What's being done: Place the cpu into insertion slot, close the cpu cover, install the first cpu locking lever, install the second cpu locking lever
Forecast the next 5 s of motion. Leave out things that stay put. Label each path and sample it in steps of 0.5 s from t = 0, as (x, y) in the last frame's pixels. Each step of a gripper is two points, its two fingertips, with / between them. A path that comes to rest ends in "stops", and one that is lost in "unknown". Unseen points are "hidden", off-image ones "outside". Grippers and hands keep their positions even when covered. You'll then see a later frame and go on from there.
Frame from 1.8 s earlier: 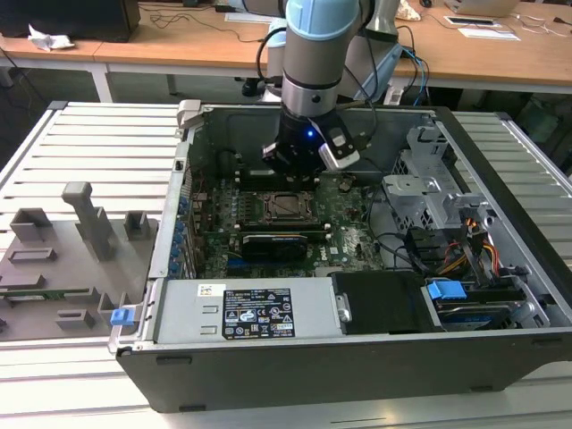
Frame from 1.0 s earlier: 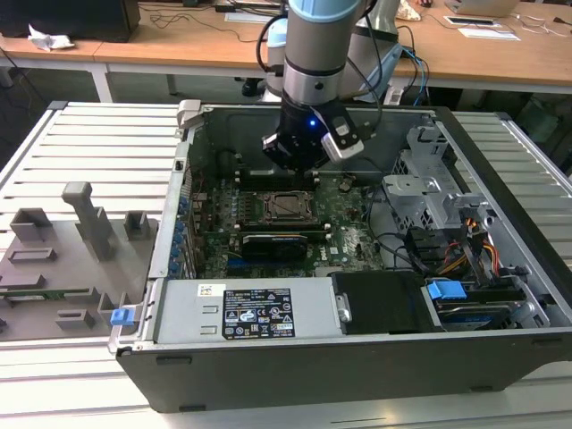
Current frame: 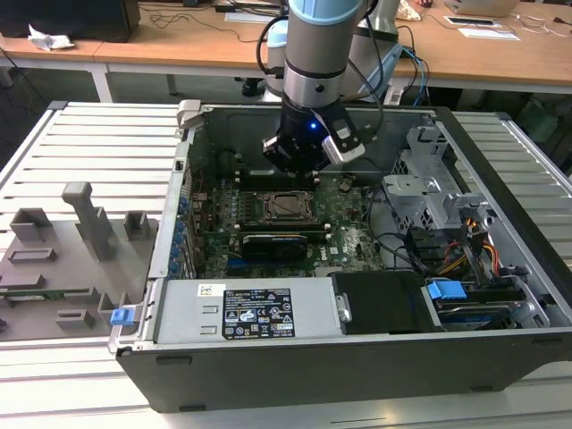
gripper: (298, 186)/(298, 186) (299, 188)/(298, 188) (299, 189)/(298, 189) (299, 190)/(299, 190) (299, 191)/(299, 191) (299, 192)/(299, 192) (299, 194)/(299, 194) stops

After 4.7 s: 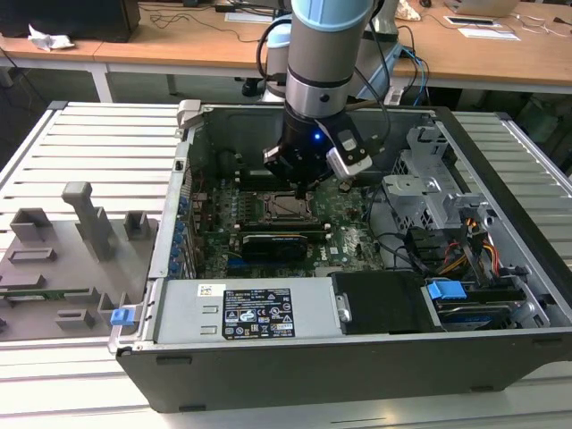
gripper: (301, 197)/(300, 197) (301, 198)/(301, 198) (301, 199)/(301, 199) (301, 200)/(301, 201) (301, 201)/(301, 202) (302, 203)/(301, 203) (302, 206)/(302, 206) (299, 208)/(298, 208) (292, 209)/(291, 209) (285, 208)/(285, 208) (283, 211)/(283, 211)

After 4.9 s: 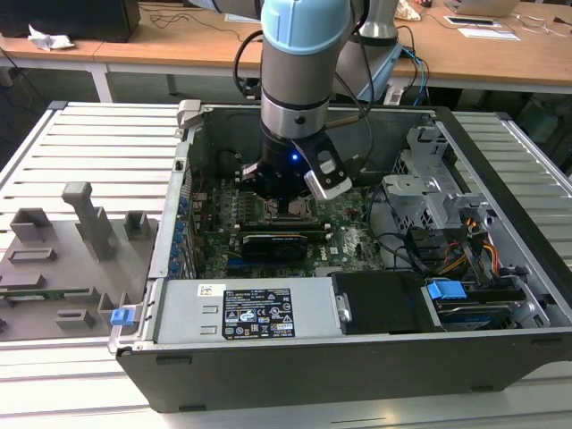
gripper: (284, 211)/(284, 211) (278, 214)/(278, 214) (276, 218)/(275, 218) (273, 219)/(273, 219) (269, 220)/(268, 220) (267, 222)/(267, 222) (267, 223)/(266, 223) (264, 221)/(263, 221) (263, 221)/(262, 221) (262, 218)/(262, 218) (262, 216)/(262, 216)

